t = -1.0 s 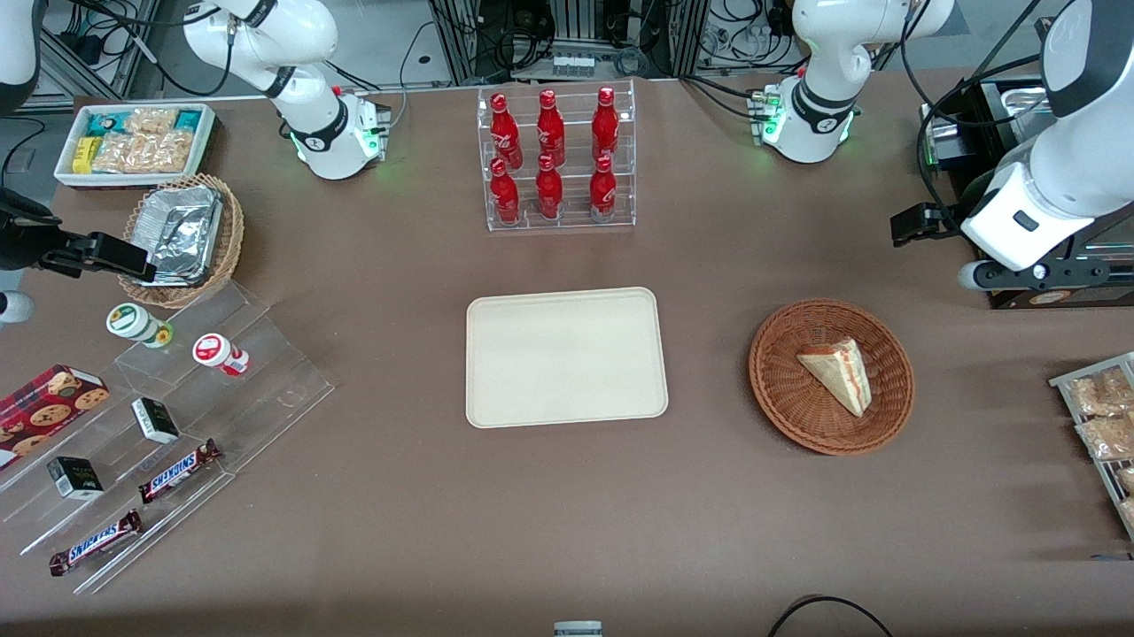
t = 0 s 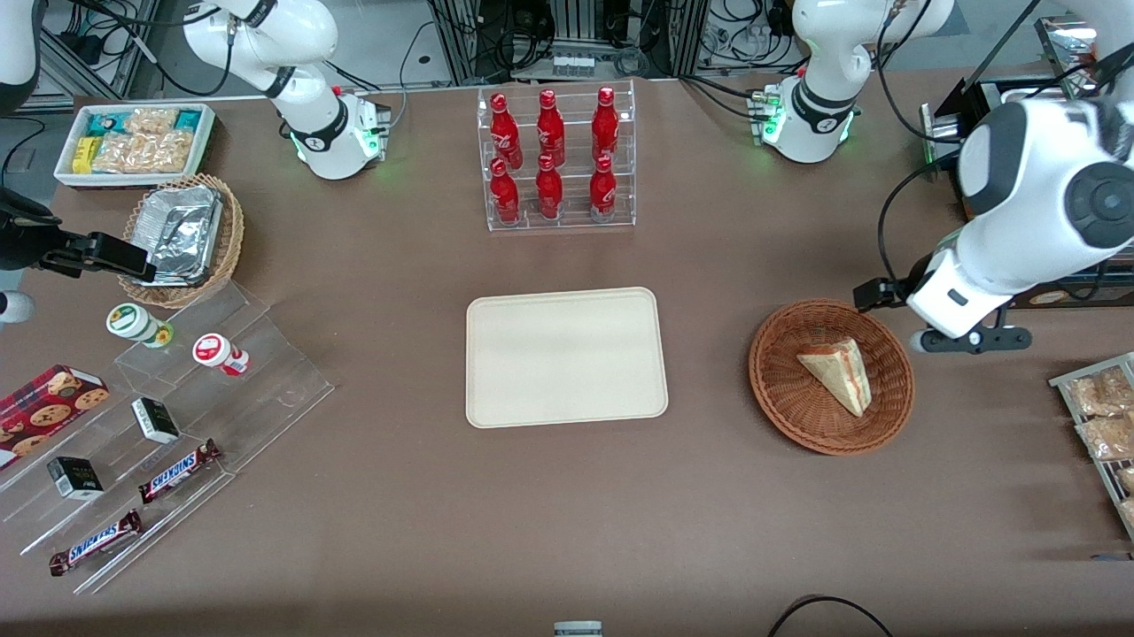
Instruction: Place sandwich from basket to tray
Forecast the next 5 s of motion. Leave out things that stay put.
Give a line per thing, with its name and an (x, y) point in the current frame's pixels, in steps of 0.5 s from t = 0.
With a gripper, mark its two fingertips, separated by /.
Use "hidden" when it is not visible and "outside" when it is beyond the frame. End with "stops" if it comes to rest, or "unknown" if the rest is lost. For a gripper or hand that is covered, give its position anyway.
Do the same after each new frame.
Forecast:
wrapped triangular sandwich: (838, 373) (838, 373) (838, 373) (838, 373) (838, 373) (839, 374) (840, 377) (791, 368) (689, 368) (605, 363) (567, 357)
gripper: (862, 307)/(922, 304) (843, 338)/(895, 334) (842, 358)/(887, 344) (842, 379)/(873, 346) (834, 381)/(863, 347) (827, 377)/(848, 351) (834, 368)/(843, 358) (791, 352)/(799, 349) (687, 342)/(696, 341) (597, 339)/(605, 338) (563, 336)/(571, 335)

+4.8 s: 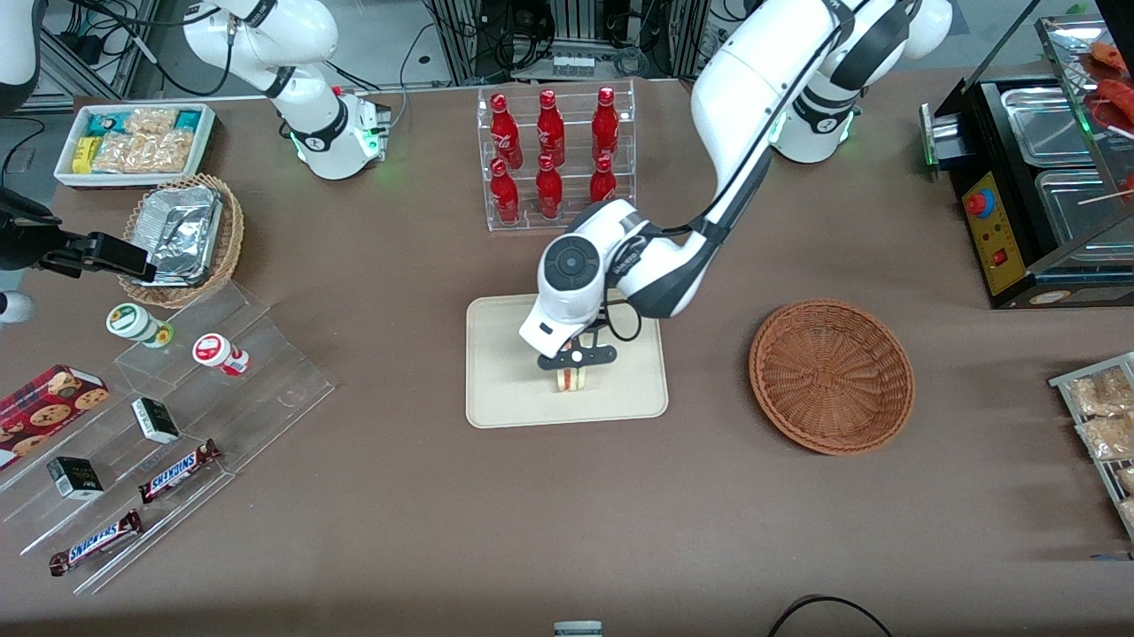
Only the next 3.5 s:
gripper: (567, 336)/(575, 335) (564, 337)/(572, 336) (556, 343)/(576, 339) (538, 341)/(586, 331) (564, 334)/(618, 324) (665, 356)/(724, 349) (775, 341)/(838, 343) (832, 299)/(900, 304)

